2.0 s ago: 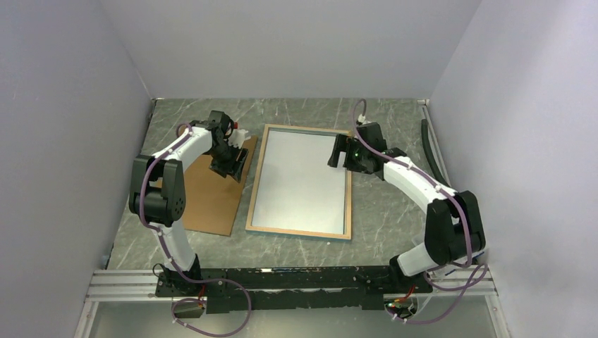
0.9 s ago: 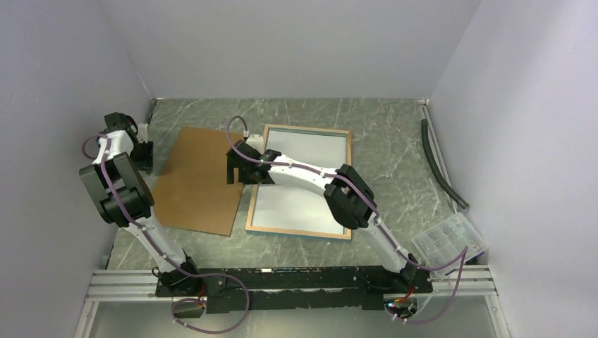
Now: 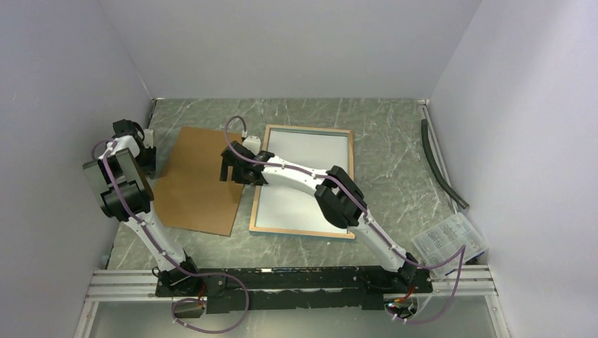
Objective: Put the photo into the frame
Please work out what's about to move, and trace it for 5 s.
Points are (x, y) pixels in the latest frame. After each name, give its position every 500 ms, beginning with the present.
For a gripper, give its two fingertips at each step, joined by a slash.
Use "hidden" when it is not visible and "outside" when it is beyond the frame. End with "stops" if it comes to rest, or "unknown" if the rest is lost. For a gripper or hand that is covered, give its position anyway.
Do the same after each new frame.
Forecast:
brown backing board: (204, 179) (202, 178) (205, 175) (215, 175) (238, 178) (249, 180) (250, 181) (250, 181) (250, 180) (247, 175) (246, 167)
robot's left gripper: (143, 178)/(153, 178) (155, 177)/(158, 177) (160, 177)/(161, 177) (174, 175)/(175, 175) (196, 176)/(197, 176) (203, 182)/(204, 183) (193, 179)/(196, 180) (199, 184)/(202, 184) (201, 184)/(204, 185) (203, 184)/(205, 185) (202, 142)/(219, 156)
robot's right gripper: (226, 178)/(251, 181) (221, 172)/(243, 180) (224, 167)/(244, 178) (232, 153)/(251, 166) (264, 163)/(279, 178) (275, 166)/(291, 181) (280, 169)/(298, 182) (280, 174)/(297, 185) (276, 176)/(289, 186) (272, 177)/(274, 178) (275, 153)/(276, 154)

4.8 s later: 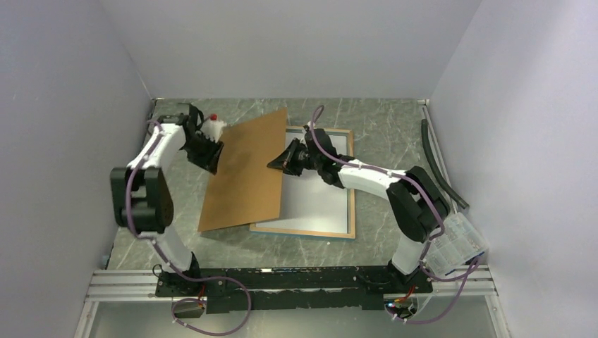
brown backing board: (246, 172) (246, 156) (247, 141) (244, 145) (245, 151) (247, 157) (249, 163) (250, 164) (250, 163) (276, 129) (299, 138)
robot's left gripper: (207, 169)/(216, 173) (206, 156)/(219, 184) (209, 161)/(215, 188) (212, 165)/(212, 165) (213, 166)/(213, 166) (215, 169)/(215, 169) (217, 174)/(217, 174) (218, 175)/(218, 175) (206, 136)/(217, 163) (171, 87)/(201, 115) (174, 109)/(200, 125)
robot's right gripper: (269, 165)/(269, 165) (288, 129)/(288, 129) (278, 135)/(278, 135) (271, 141)/(272, 142) (285, 143)/(299, 155) (307, 176)/(322, 149) (290, 185)/(297, 155) (286, 172)/(290, 155) (284, 173)/(284, 173) (300, 136)/(300, 136) (331, 121)/(331, 121)

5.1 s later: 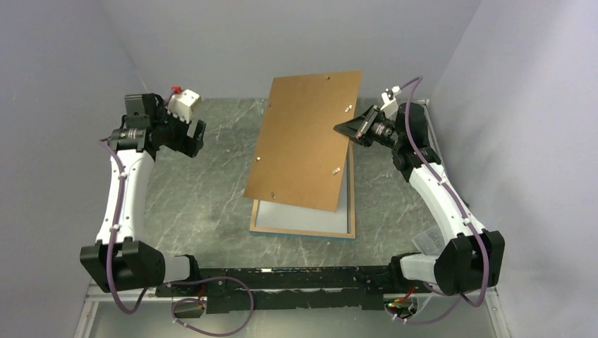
brown backing board: (306, 140) (305, 166) (305, 173) (305, 173) (305, 173) (305, 173) (305, 171) (305, 171) (305, 172) (305, 175) (305, 178)
robot's left gripper: (179, 131)/(203, 144) (203, 166)/(220, 174) (214, 174)/(231, 183) (220, 175)/(236, 183) (223, 176)/(238, 184) (224, 177)/(239, 185) (225, 178)/(240, 186) stops
robot's right gripper: (335, 127)/(335, 127) (335, 149)/(335, 150) (333, 156)/(334, 156) (332, 155)/(333, 155) (333, 156)/(333, 157) (334, 156)/(334, 156) (333, 153)/(333, 154) (334, 156)/(335, 156) (331, 153)/(336, 158) (327, 154)/(345, 160) (333, 158)/(358, 164)

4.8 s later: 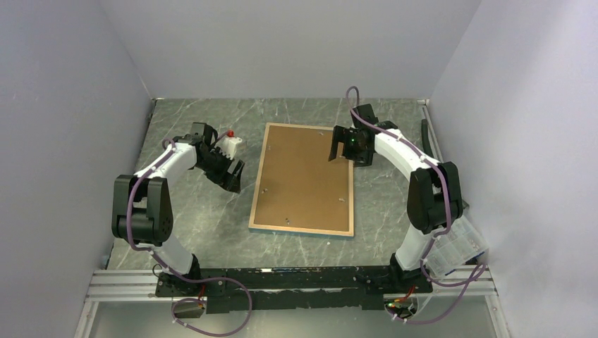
robot's left gripper: (226, 181)/(240, 191) (218, 169)/(236, 179) (232, 180)/(244, 183) (248, 186)/(252, 186) (252, 188)/(254, 188) stops
robot's right gripper: (330, 159)/(354, 165) (336, 140)/(360, 146) (280, 172)/(300, 175) (266, 188)/(281, 190) (260, 188)/(272, 191) (257, 187)/(268, 191) (256, 187)/(266, 190) (253, 184)/(263, 188) (251, 184)/(260, 188) (250, 185)/(259, 189) (255, 178)/(265, 181)

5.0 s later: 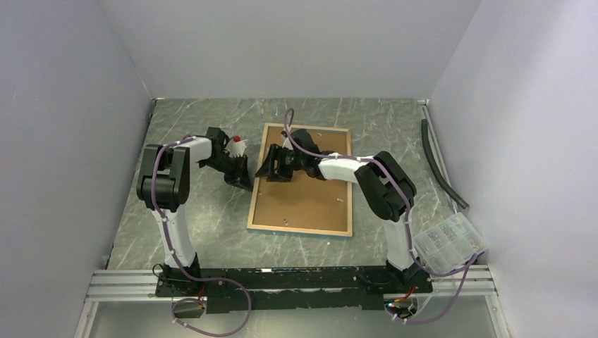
robot's left gripper: (253, 190)/(254, 190) (254, 189)/(254, 189) (254, 189)/(255, 189) (254, 190)/(255, 190) (254, 190)/(254, 190) (253, 190)/(253, 190) (253, 190)/(253, 190) (253, 192)/(253, 192) (252, 168)/(255, 168) (254, 164)/(257, 162) (256, 163)/(258, 162)
robot's right gripper: (256, 176)/(266, 180) (256, 187)/(263, 189) (255, 190)/(263, 192) (255, 190)/(261, 191) (254, 191)/(260, 191) (255, 192)/(260, 192) (253, 192)/(259, 192) (253, 194)/(259, 193) (271, 159)/(281, 161) (268, 147)/(277, 151) (263, 144)/(272, 147)

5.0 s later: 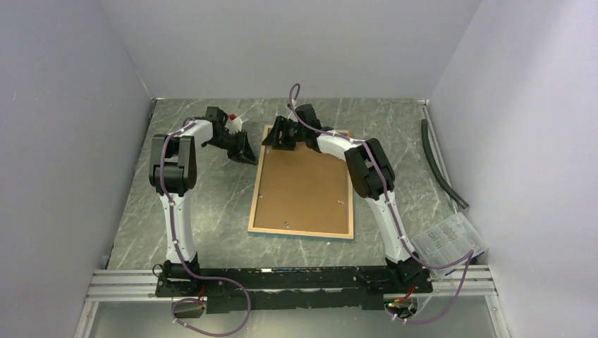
robot's left gripper: (256, 163)/(258, 162) (257, 166)/(258, 165) (257, 166)/(258, 165) (256, 166)/(257, 166) (254, 169)/(255, 168) (255, 172)/(256, 172) (255, 172)/(256, 172) (254, 172)/(255, 172) (244, 175)/(246, 174) (249, 201)/(250, 201) (258, 215)/(259, 215)
robot's right gripper: (263, 144)/(272, 148) (260, 146)/(268, 149) (259, 148)/(266, 151) (256, 153)/(262, 156) (254, 159)/(260, 162) (255, 160)/(264, 160) (254, 164)/(262, 164) (254, 165)/(261, 165) (276, 170)/(294, 172) (334, 150)/(354, 163) (302, 130)/(321, 140)

